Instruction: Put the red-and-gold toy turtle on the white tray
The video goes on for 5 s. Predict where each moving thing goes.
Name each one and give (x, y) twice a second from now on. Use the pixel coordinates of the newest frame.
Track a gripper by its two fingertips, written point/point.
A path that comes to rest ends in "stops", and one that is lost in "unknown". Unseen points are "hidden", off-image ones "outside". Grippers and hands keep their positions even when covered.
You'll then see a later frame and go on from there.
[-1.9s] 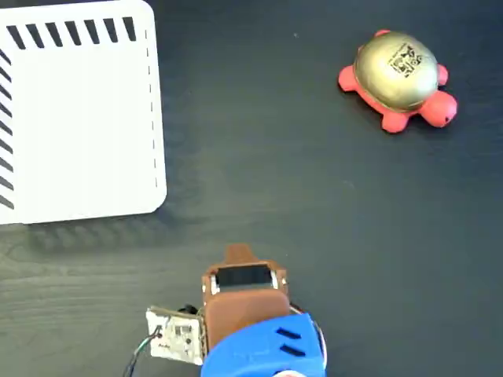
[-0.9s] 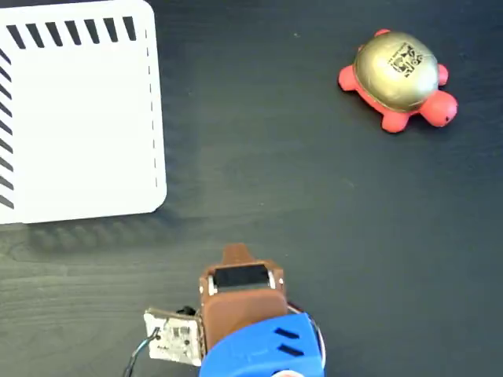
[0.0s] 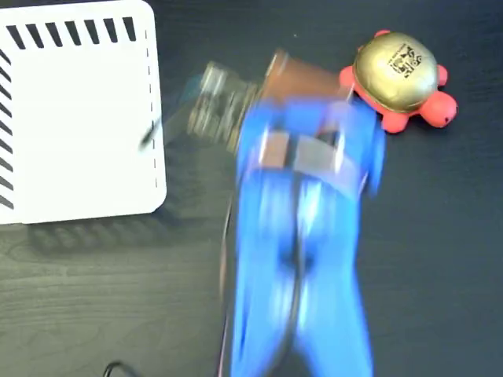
red-and-gold toy turtle: (398, 81) (398, 81) (398, 81) (398, 81) (398, 81) (398, 81) (398, 81) (396, 82) (394, 87) (389, 97) (345, 69)
brown robot gripper: (305, 90)/(302, 101) (365, 50)/(359, 73) (404, 48)/(387, 94) (406, 49)/(384, 111) (403, 50)/(381, 114) (403, 47)/(381, 115) (404, 45)/(381, 114) (404, 46)/(383, 108) (401, 51)/(384, 105) (397, 61)/(380, 115) (350, 29)/(337, 90)

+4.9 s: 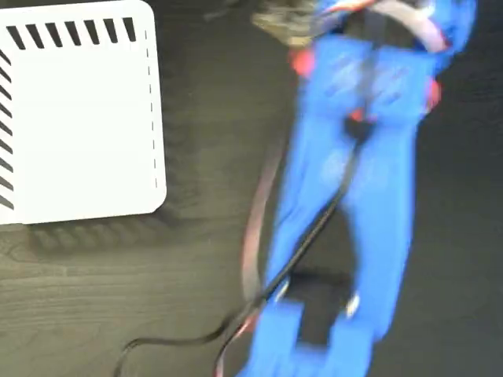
red-and-gold toy turtle: (367, 66) (197, 88) (100, 124) (83, 130) (78, 119) (78, 111) (82, 102) stops
brown robot gripper: (376, 27)/(358, 87) (184, 45)/(198, 110) (83, 89)/(106, 144) (65, 97)/(89, 148) (62, 86)/(85, 137) (60, 80)/(85, 135) (57, 77)/(88, 146) (55, 68)/(87, 139) (101, 34)/(121, 93) (174, 59)/(182, 93) (218, 155)/(221, 171)

